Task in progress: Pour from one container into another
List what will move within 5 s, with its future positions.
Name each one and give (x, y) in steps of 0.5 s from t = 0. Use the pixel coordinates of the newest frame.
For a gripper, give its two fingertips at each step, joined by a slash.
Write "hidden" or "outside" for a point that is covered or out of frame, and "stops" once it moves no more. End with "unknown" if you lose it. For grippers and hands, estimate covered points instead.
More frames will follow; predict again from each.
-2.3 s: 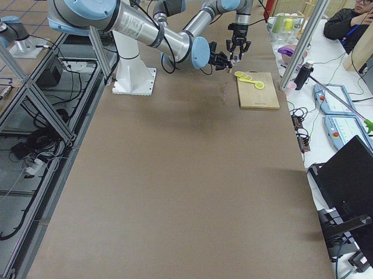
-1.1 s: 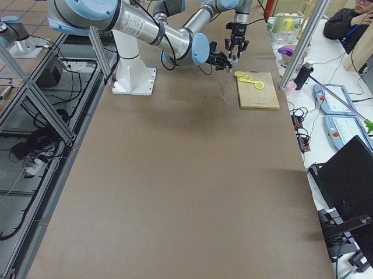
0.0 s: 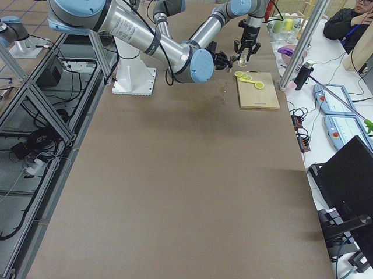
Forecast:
small clear glass cup: (242, 61) (247, 66) (245, 80) (237, 95) hidden hidden hidden hidden hidden hidden hidden
steel jigger: (231, 64) (231, 61) (231, 46) (223, 31) (215, 24) (208, 21) (201, 18) (198, 19) (198, 21) stops
robot's left gripper: (233, 64)/(233, 66) (234, 61)/(233, 64) (234, 46)/(234, 49) (226, 30)/(226, 32) (215, 23)/(215, 24) (206, 18)/(206, 19) (201, 18)/(200, 19) (200, 21)/(200, 22) (200, 23)/(199, 24) stops
robot's right gripper: (239, 61)/(247, 61) (244, 66)/(252, 66) (241, 79)/(250, 79) (232, 95)/(241, 95) (223, 105)/(232, 105) (212, 118)/(221, 117) (205, 130)/(214, 129) (201, 137)/(210, 136) (205, 141)/(213, 139) stops

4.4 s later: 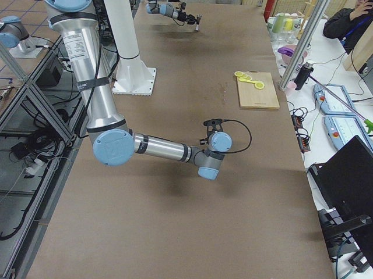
robot's left gripper: (200, 23)/(199, 25) (199, 22)/(198, 26) (198, 19)/(198, 24) (198, 14)/(198, 19) (199, 11)/(198, 16) (201, 9)/(201, 14) (200, 8)/(202, 12) (198, 7)/(197, 11) (192, 8)/(192, 11) (192, 7)/(193, 10) outside
robot's right gripper: (208, 140)/(216, 139) (207, 141)/(216, 139) (207, 141)/(215, 139) (207, 140)/(215, 139) (205, 140)/(216, 138) (203, 140)/(219, 138) (205, 135)/(221, 133) (209, 127)/(225, 126) (226, 117)/(242, 118) (249, 110)/(266, 116) (264, 122)/(280, 132)

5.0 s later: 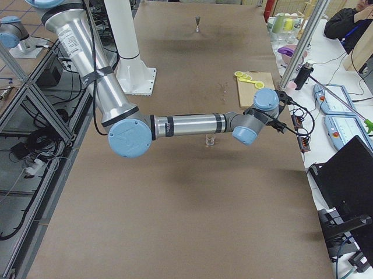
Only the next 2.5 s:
robot's left gripper: outside/(200, 0) outside outside outside outside outside
robot's right gripper: (264, 121)/(280, 131) (268, 140)/(281, 154) (251, 154)/(259, 172) (230, 166)/(233, 186) (224, 174)/(225, 194) (207, 177)/(206, 197)

